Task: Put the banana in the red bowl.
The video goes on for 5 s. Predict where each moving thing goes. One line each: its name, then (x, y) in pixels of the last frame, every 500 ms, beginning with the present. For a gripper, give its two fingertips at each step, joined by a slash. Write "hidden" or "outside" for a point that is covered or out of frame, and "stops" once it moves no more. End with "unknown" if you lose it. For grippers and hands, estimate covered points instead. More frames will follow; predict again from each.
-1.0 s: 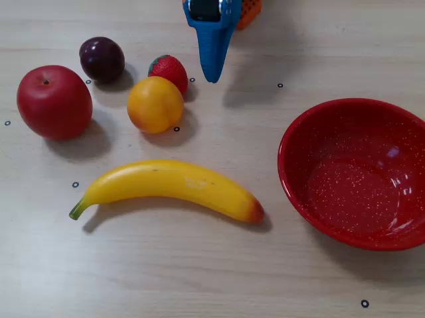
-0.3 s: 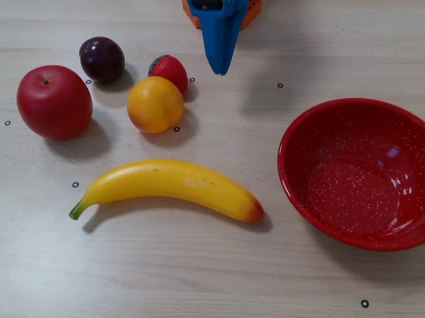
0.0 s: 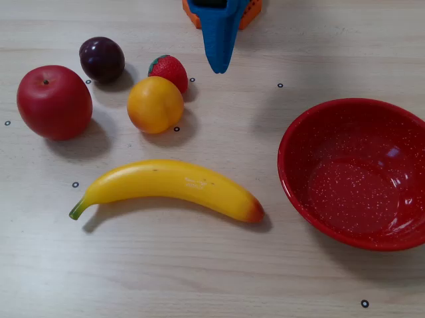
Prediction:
yellow banana: (170, 184) (170, 184) (170, 184) (170, 181) (169, 178) (151, 166) (170, 105) (352, 66) (382, 123) (374, 147) (380, 154)
blue robot gripper: (221, 72)/(217, 72) (190, 91)/(196, 87) (170, 151)/(197, 107) (173, 171)/(192, 128) (175, 191)/(187, 148) (158, 195)/(174, 152) (177, 140)/(202, 103) (357, 99)/(347, 71) (386, 153)/(370, 122) (378, 167)/(364, 134) (408, 128)/(380, 100)

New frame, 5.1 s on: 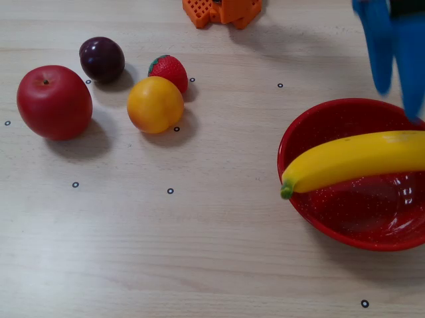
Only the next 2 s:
yellow banana: (381, 156) (380, 164) (379, 170) (379, 166) (381, 159)
blue robot gripper: (414, 120)/(383, 93) outside (228, 48)/(228, 45) (221, 70)/(218, 69) (219, 83)/(216, 82)

